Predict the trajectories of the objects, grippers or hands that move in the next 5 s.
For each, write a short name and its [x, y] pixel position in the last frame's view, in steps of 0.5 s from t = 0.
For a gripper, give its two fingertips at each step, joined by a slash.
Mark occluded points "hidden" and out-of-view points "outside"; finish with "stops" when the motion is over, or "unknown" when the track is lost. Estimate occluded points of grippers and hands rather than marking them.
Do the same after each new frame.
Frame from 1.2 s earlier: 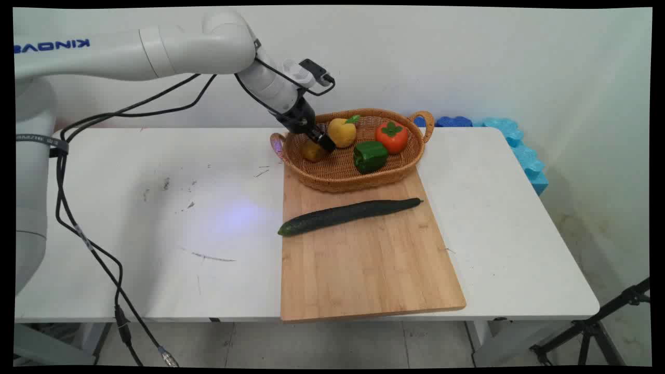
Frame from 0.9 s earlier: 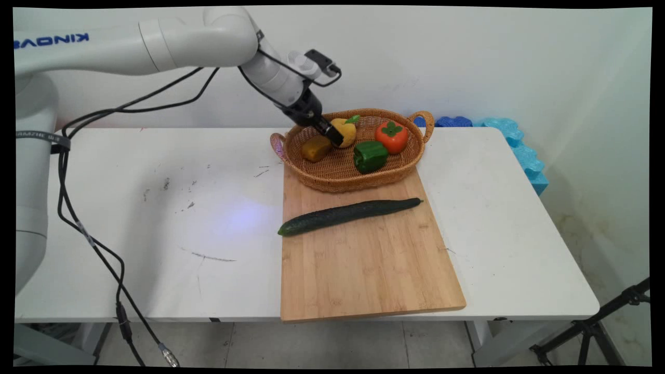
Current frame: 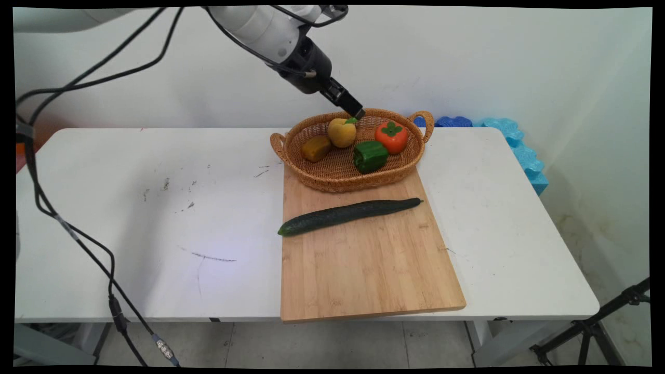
long dark green cucumber: [348, 213] [348, 213] [348, 213] [348, 213] [348, 213] [352, 208] [363, 183] [368, 129] [366, 98] [369, 106] [379, 124]
black robot gripper: [361, 115]/[353, 104] [347, 159]/[341, 143] [326, 199]/[322, 183] [313, 224]/[311, 209] [316, 230]/[313, 216] [319, 221]/[316, 212] [323, 194]/[321, 185] [326, 140]/[323, 131] [331, 110]/[327, 103] [337, 121]/[333, 114] [348, 141]/[345, 134]

